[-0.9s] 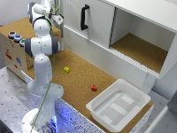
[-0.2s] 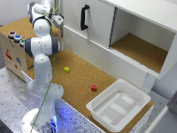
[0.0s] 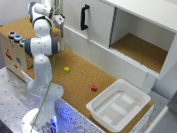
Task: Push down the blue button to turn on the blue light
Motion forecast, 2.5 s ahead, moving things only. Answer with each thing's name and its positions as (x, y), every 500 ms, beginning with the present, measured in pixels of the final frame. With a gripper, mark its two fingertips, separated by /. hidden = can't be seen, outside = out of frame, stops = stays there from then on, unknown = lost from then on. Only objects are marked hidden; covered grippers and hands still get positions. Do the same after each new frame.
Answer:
gripper: (45, 28)/(41, 32) (45, 25)/(39, 29) (43, 25)/(36, 30) (32, 26)/(24, 29) (19, 28)/(10, 31) (17, 28)/(10, 30)

